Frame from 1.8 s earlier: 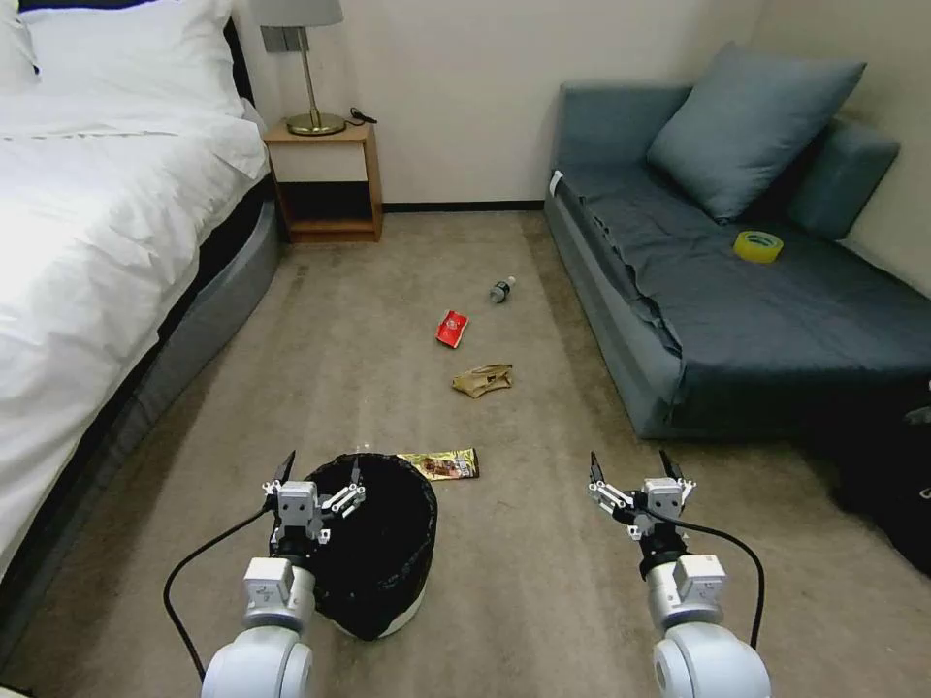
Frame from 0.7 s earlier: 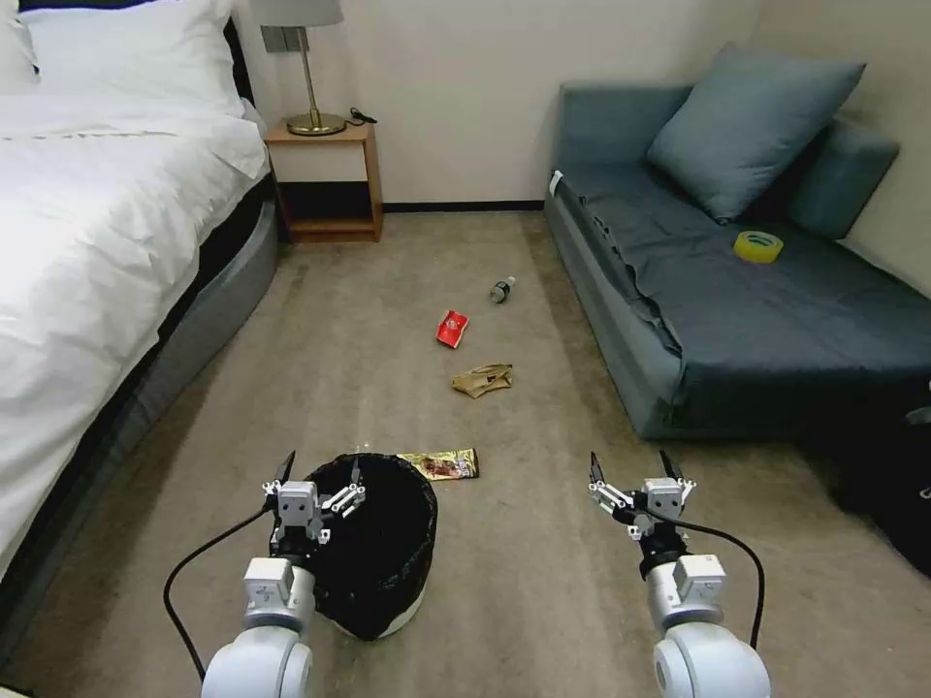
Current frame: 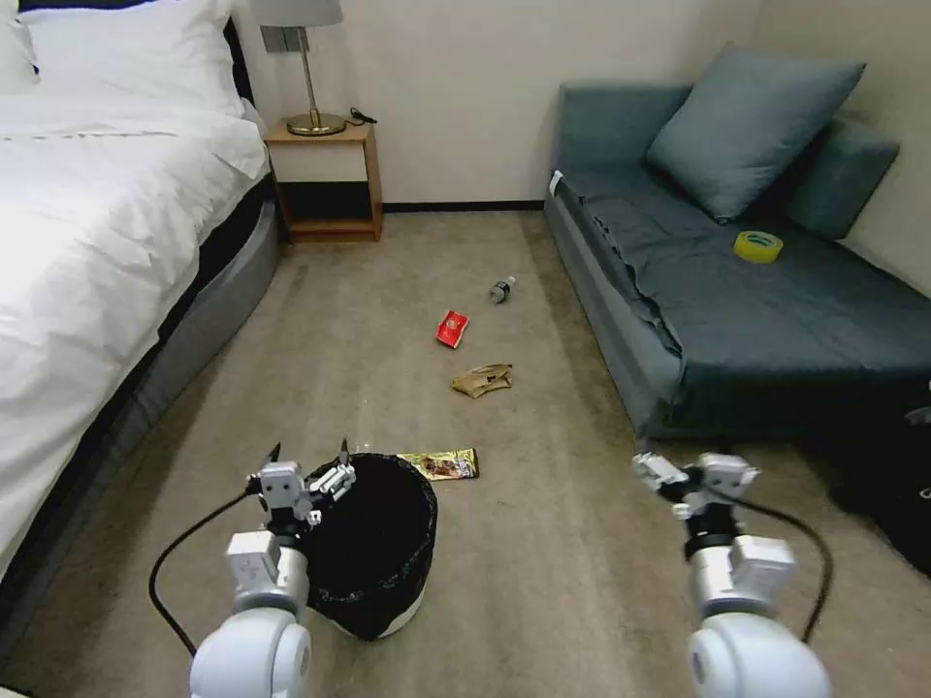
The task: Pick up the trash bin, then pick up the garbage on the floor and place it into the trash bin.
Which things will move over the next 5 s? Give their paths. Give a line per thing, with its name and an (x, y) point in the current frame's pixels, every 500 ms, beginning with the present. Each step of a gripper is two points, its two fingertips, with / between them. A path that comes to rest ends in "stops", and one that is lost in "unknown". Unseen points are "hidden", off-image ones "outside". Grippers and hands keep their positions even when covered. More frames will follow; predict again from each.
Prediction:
trash bin with black liner: (356, 544) (356, 544) (356, 544) (356, 544) (355, 545) (344, 538) (321, 523) (287, 514) (272, 520) stops
yellow foil snack wrapper: (436, 465) (436, 465) (436, 465) (436, 465) (436, 465) (436, 465) (436, 465) (436, 465) (436, 470) (434, 503) (433, 545)
crumpled brown paper bag: (483, 380) (483, 380) (483, 380) (483, 380) (483, 380) (483, 380) (483, 380) (483, 380) (483, 383) (484, 406) (485, 434)
red packet: (452, 329) (452, 329) (452, 329) (452, 329) (452, 329) (452, 329) (452, 329) (452, 329) (452, 331) (452, 349) (452, 370)
robot's left gripper: (278, 453)/(346, 447) (230, 468)/(302, 457) (233, 511)/(303, 496) (252, 546)/(315, 528) (273, 546)/(312, 534) (292, 544)/(298, 541) (241, 507)/(243, 506) (201, 509)/(202, 508) (188, 516)/(190, 515) stops
robot's right gripper: (724, 440)/(648, 431) (786, 431)/(699, 414) (784, 429)/(697, 412) (783, 429)/(698, 410) (786, 428)/(701, 409) (786, 427)/(701, 409) (775, 429)/(697, 404) (749, 432)/(672, 413) (712, 432)/(637, 420) (712, 434)/(637, 422) (703, 429)/(629, 420)

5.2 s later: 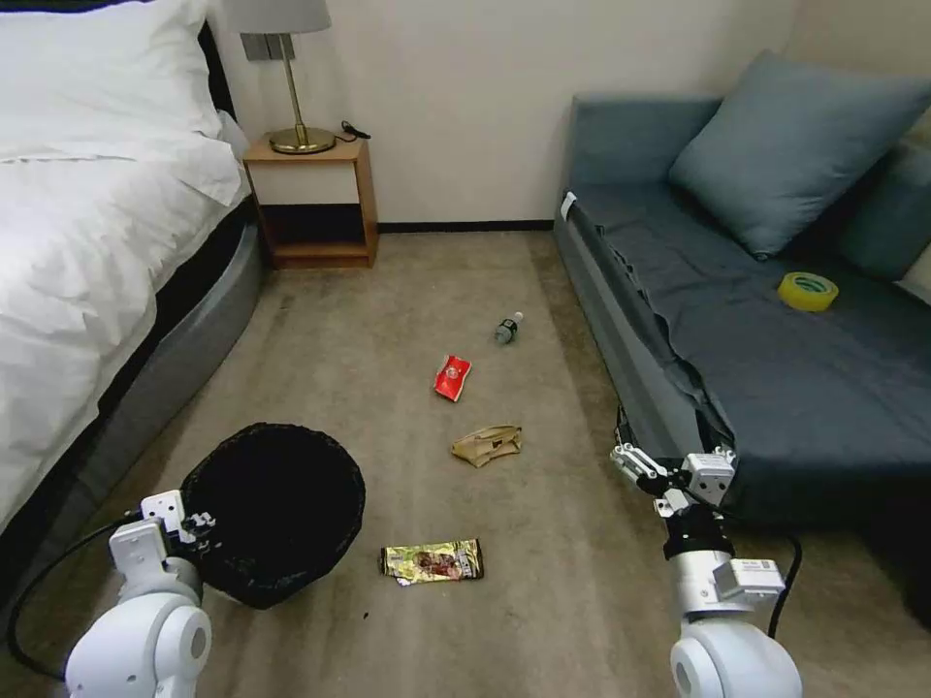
trash bin with black liner: (272, 513) (282, 503) (274, 510) (259, 519) (252, 523) (247, 526) (242, 529) (239, 530) (241, 530) (242, 528) (250, 527)
yellow foil snack wrapper: (432, 560) (432, 560) (432, 560) (432, 560) (432, 560) (432, 560) (432, 560) (430, 559) (428, 555) (434, 543) (449, 536)
robot's left gripper: (193, 512)/(194, 511) (207, 497)/(209, 496) (197, 506)/(199, 505) (182, 516)/(184, 515) (163, 525)/(165, 524) (155, 532)/(157, 532) (158, 529)/(160, 529) (158, 531)/(160, 530) (158, 531)/(160, 530) (158, 531)/(160, 530) (168, 527)/(170, 526)
robot's right gripper: (698, 418)/(623, 414) (622, 424)/(561, 445) (531, 478)/(495, 519) (487, 513)/(472, 565) (457, 526)/(450, 579) (451, 526)/(448, 577) (462, 532)/(460, 578) (458, 549)/(457, 575) (459, 564)/(459, 564) (454, 552)/(454, 552) (479, 515)/(479, 515)

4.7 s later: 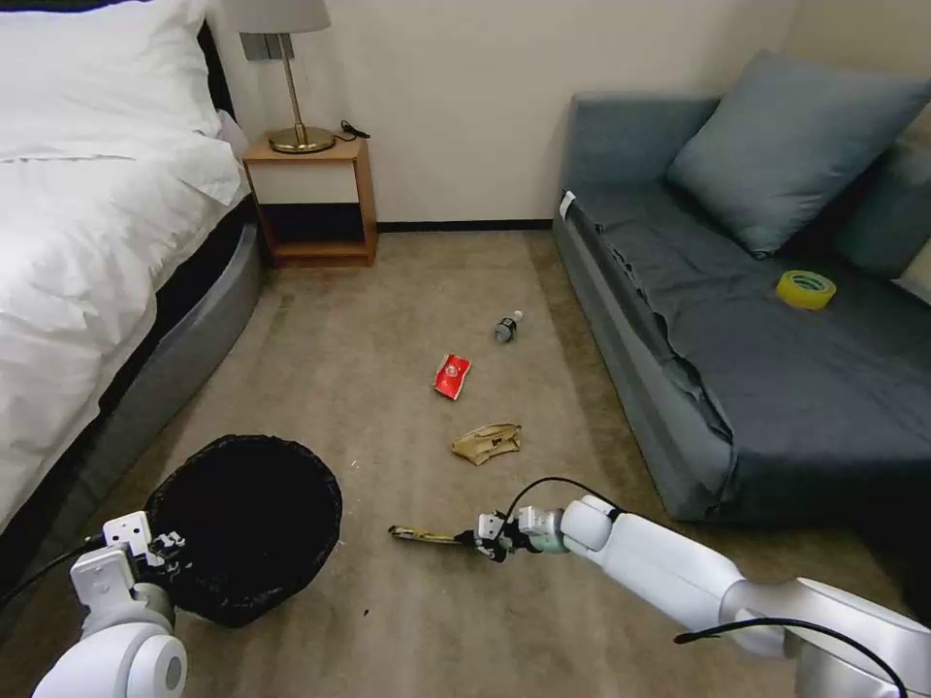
trash bin with black liner: (243, 528) (255, 526) (258, 526) (251, 527) (247, 529) (247, 529) (246, 530) (246, 530) (249, 523) (265, 520) (270, 515)
yellow foil snack wrapper: (436, 538) (457, 535) (465, 534) (465, 534) (465, 534) (465, 534) (463, 534) (460, 534) (467, 489) (347, 430) (293, 462)
robot's left gripper: (161, 530)/(163, 529) (176, 524)/(178, 524) (179, 526)/(181, 525) (170, 528)/(172, 527) (167, 530)/(169, 530) (169, 530)/(171, 529) (167, 531)/(169, 531) (167, 531)/(169, 531) (171, 526)/(173, 525) (191, 525)/(193, 524) (195, 518)/(197, 518)
robot's right gripper: (460, 540)/(460, 540) (476, 497)/(476, 497) (485, 502)/(484, 508) (478, 503)/(474, 535) (476, 498)/(473, 544) (480, 506)/(478, 547) (481, 516)/(479, 554) (480, 531)/(479, 546) (473, 507)/(473, 508) (380, 420)/(380, 420) (268, 486)/(268, 487)

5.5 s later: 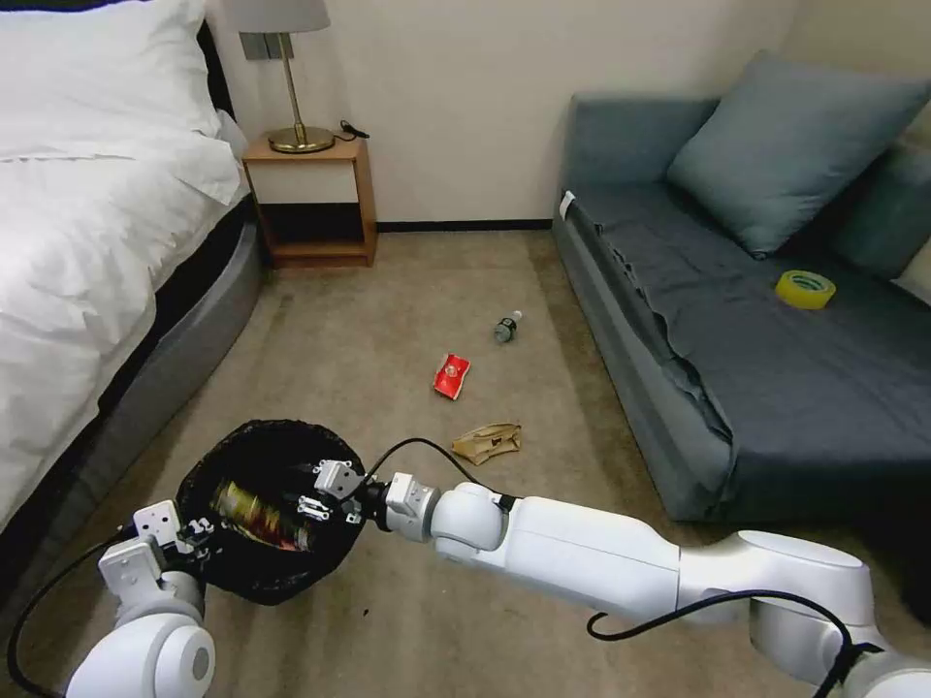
trash bin with black liner: (272, 510) (272, 499) (273, 487) (270, 484) (267, 485) (266, 487) (265, 489) (259, 497) (253, 505) (247, 511) (247, 511)
yellow foil snack wrapper: (262, 518) (262, 525) (264, 511) (262, 509) (258, 510) (257, 512) (256, 513) (251, 522) (244, 530) (239, 536) (239, 536)
crumpled brown paper bag: (486, 444) (486, 444) (486, 444) (486, 446) (485, 458) (486, 517) (489, 586) (489, 582) (489, 579) (489, 579) (486, 566)
red packet: (452, 377) (452, 377) (452, 377) (452, 379) (449, 388) (446, 430) (444, 481) stops
robot's left gripper: (194, 515)/(196, 514) (192, 505)/(194, 504) (193, 493)/(195, 492) (191, 492)/(192, 492) (187, 494)/(189, 493) (183, 497)/(185, 496) (187, 498)/(188, 497) (184, 506)/(186, 505) (173, 517)/(175, 516) stops
robot's right gripper: (290, 471)/(279, 491) (385, 329)/(342, 369) (684, 263)/(600, 281) (710, 385)/(621, 384) (690, 394)/(605, 395) (679, 390)/(597, 393) (659, 372)/(580, 382) (536, 418)/(494, 461) (500, 506)/(485, 558) (512, 537)/(508, 590) (524, 541)/(517, 588)

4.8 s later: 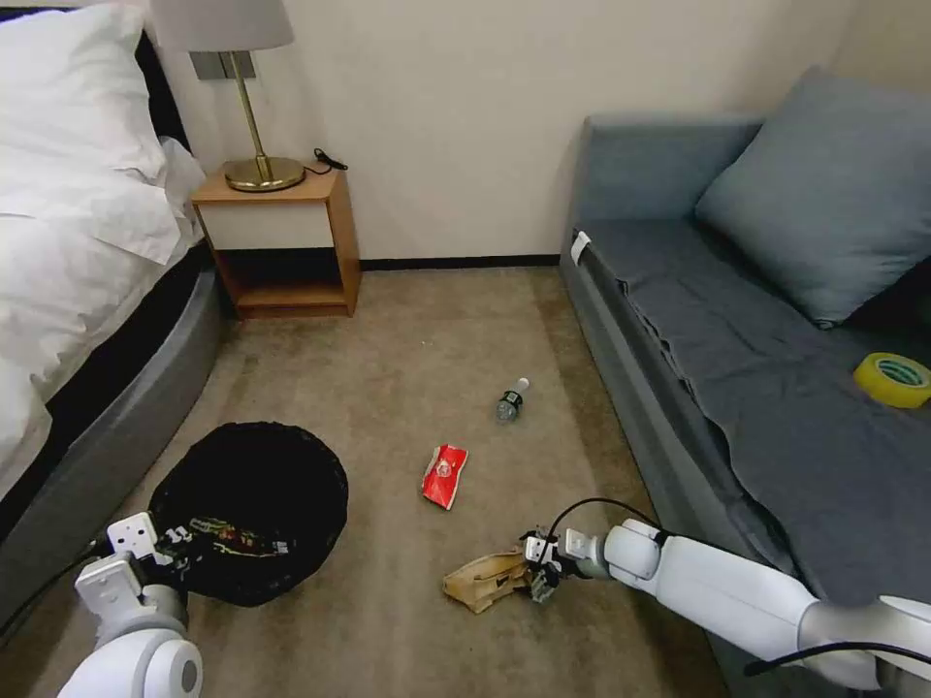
trash bin with black liner: (247, 512) (247, 511) (247, 510) (250, 509) (262, 508) (268, 505) (273, 503) (273, 500) (270, 497) (268, 494) (260, 492)
crumpled brown paper bag: (489, 579) (482, 548) (475, 516) (444, 483) (317, 438) (294, 467) (297, 515) (297, 532) (294, 530) (291, 528) (285, 525)
robot's left gripper: (168, 522)/(170, 521) (168, 524)/(169, 523) (167, 522)/(169, 521) (170, 519)/(172, 518) (183, 517)/(185, 516) (193, 511)/(194, 511) (197, 511)/(199, 510) (194, 505)/(196, 505) (189, 506)/(191, 505) (188, 504)/(190, 503) (180, 503)/(182, 502)
robot's right gripper: (525, 538)/(519, 588) (515, 547)/(510, 582) (513, 557)/(512, 564) (488, 492)/(488, 492) (376, 408)/(376, 409) (308, 476)/(308, 477) (322, 447)/(302, 487) (416, 303)/(362, 347) (615, 314)/(540, 329) (639, 391)/(557, 398) (623, 398)/(543, 406)

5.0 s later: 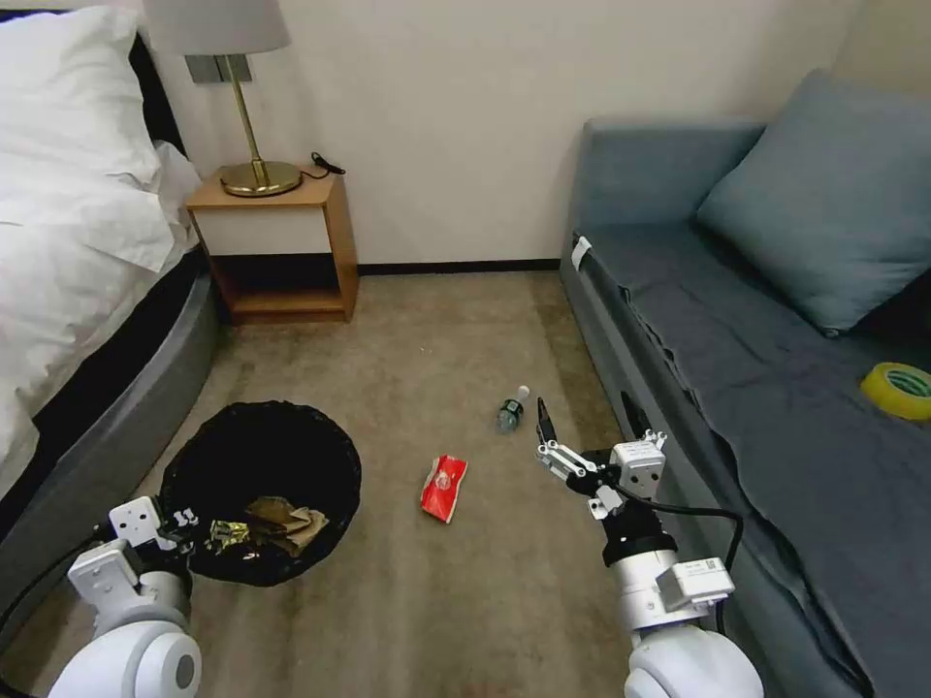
trash bin with black liner: (260, 492) (259, 489) (252, 487) (241, 488) (231, 492) (222, 496) (222, 496) (224, 495) (227, 494) (239, 494) (250, 493)
yellow foil snack wrapper: (240, 535) (239, 534) (232, 533) (223, 535) (215, 541) (207, 546) (207, 546) (209, 544) (211, 542) (223, 542) (234, 542)
crumpled brown paper bag: (285, 525) (285, 523) (279, 520) (270, 521) (262, 525) (253, 529) (254, 528) (256, 527) (259, 525) (269, 525) (278, 526)
red packet: (444, 489) (444, 520) (444, 532) (444, 532) (444, 532) (444, 532) (445, 533) (447, 533) (448, 534) (394, 498) (340, 463)
robot's left gripper: (180, 503)/(182, 502) (177, 498)/(178, 497) (171, 498)/(172, 497) (151, 507)/(153, 506) (140, 511)/(142, 510) (136, 516)/(138, 515) (140, 515)/(142, 514) (140, 513)/(142, 512) (144, 512)/(146, 511) (146, 511)/(148, 510) (164, 513)/(166, 512)
robot's right gripper: (623, 398)/(543, 406) (626, 392)/(547, 402) (550, 389)/(489, 400) (468, 470)/(415, 481) (453, 504)/(406, 527) (464, 501)/(421, 523) (461, 501)/(421, 525) (458, 510)/(431, 527) (446, 515)/(441, 518) (439, 495)/(439, 495) (436, 399)/(435, 399)

